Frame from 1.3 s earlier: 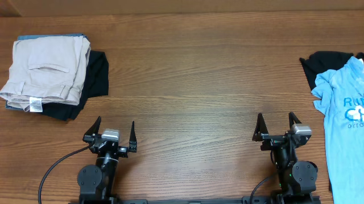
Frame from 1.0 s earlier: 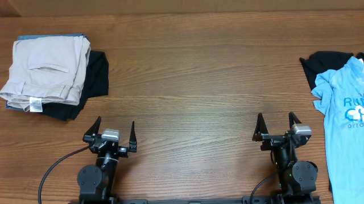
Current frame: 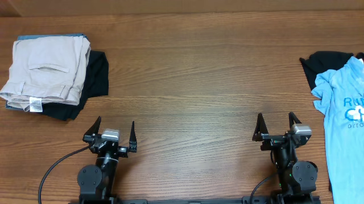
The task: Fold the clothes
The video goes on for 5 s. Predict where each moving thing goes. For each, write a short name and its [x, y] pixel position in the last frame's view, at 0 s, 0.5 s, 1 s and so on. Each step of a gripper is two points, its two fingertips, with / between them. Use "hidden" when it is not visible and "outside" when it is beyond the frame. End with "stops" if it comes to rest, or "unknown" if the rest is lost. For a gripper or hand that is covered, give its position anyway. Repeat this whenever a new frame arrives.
light blue printed T-shirt: [348, 128] [348, 128] [348, 128] [348, 128] [348, 128] [348, 128] [348, 128] [348, 129] [349, 128] [332, 114] [250, 112]
robot's right gripper: [259, 114]/[289, 113] [259, 114]/[289, 113] [269, 113]/[301, 113] [305, 76]/[342, 88] [337, 43]/outside [319, 61]/[336, 69] [310, 74]/[323, 80] [319, 81]/[324, 84] [333, 70]/[333, 70] [317, 29]/[317, 29] [126, 84]/[126, 84]

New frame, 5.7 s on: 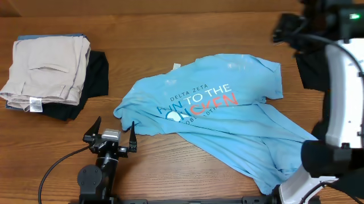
light blue printed T-shirt: [225, 115] [225, 115] [225, 115] [225, 115] [225, 115] [213, 107] [206, 103] stops
robot's left gripper: [101, 118]/[132, 122] [112, 98]/[143, 111] [196, 28]/[217, 46] [215, 58]/[215, 58] [212, 67]/[212, 67] [181, 45]/[181, 45] [141, 7]/[148, 8] [156, 8]/[176, 8] [158, 24]/[185, 24] [154, 32]/[181, 32] [155, 36]/[181, 36]
robot's right gripper: [269, 35]/[290, 43] [337, 49]/[356, 64] [332, 45]/[360, 67] [332, 45]/[360, 67] [332, 45]/[360, 67] [332, 45]/[360, 67] [332, 45]/[360, 67] [331, 55]/[345, 67] [273, 105]/[276, 106] [272, 100]/[272, 100] [273, 97]/[273, 97]

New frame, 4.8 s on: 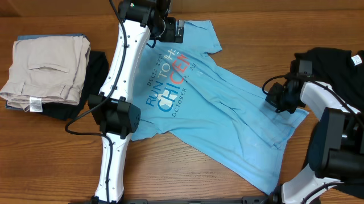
light blue printed T-shirt: [205, 103] [206, 100] [209, 97] [209, 97] [207, 97] [203, 95] [200, 94] [199, 93] [199, 93] [198, 94] [196, 95]
robot's left gripper: [155, 36]/[181, 36] [154, 35]/[180, 36] [160, 35]/[177, 36] [175, 20]/[175, 20] [172, 30]/[172, 30] [133, 13]/[149, 11] [91, 13]/[124, 1] [83, 61]/[122, 50] [122, 106]/[122, 106] [124, 112]/[125, 112] [120, 135]/[120, 135]
robot's right gripper: [271, 103]/[271, 103] [276, 80]/[276, 80] [288, 62]/[291, 63] [287, 43]/[310, 57] stops

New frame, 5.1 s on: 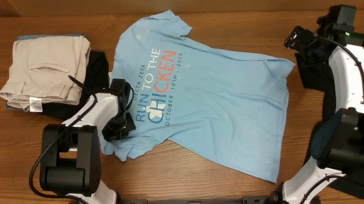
robot's left gripper: [119, 139]/[119, 139] [112, 107]/[122, 104] [126, 97]/[151, 90] [123, 97]/[149, 90] [120, 94]/[146, 86] [119, 94]/[145, 86] [119, 94]/[145, 86] [118, 95]/[144, 87] [111, 129]/[126, 118] [98, 155]/[113, 140] [105, 156]/[112, 147]
robot's right gripper: [285, 42]/[308, 56] [285, 42]/[308, 56] [277, 44]/[298, 58] [277, 87]/[301, 105] [269, 139]/[291, 162] [270, 147]/[284, 172] [264, 156]/[278, 182] [263, 149]/[272, 168] stops

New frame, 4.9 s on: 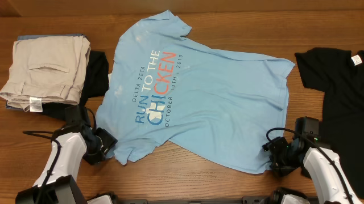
light blue printed T-shirt: [194, 96] [193, 95] [192, 92] [192, 81] [194, 74] stops
robot's left gripper: [103, 157]/[113, 145] [107, 152]/[107, 152] [103, 139]/[103, 139] [104, 102]/[104, 102] [118, 71]/[118, 71] [131, 67]/[133, 66] [129, 65]/[131, 64] [120, 65]/[125, 64] [115, 75]/[122, 72] stops
robot's right gripper: [262, 150]/[271, 166] [266, 160]/[266, 160] [277, 141]/[277, 141] [278, 115]/[279, 115] [284, 101]/[284, 101] [288, 98]/[288, 98] [289, 94]/[289, 94] [275, 85]/[290, 99] [271, 102]/[279, 112] [267, 104]/[273, 113] [270, 93]/[270, 93]

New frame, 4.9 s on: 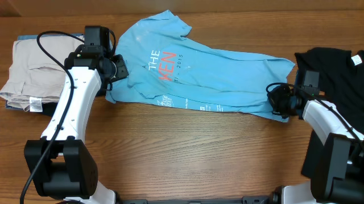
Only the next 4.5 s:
robot's left gripper: [113, 75]/[121, 72] [113, 77]/[122, 74] [129, 86]/[140, 78] [144, 96]/[152, 87] [143, 97]/[149, 92] [141, 97]/[147, 91] [140, 97]/[147, 90] [148, 93]/[148, 93] [155, 55]/[156, 54] [128, 41]/[148, 40]
robot's right gripper: [269, 99]/[269, 99] [255, 73]/[265, 80] [271, 66]/[292, 80] [277, 67]/[298, 82] stops

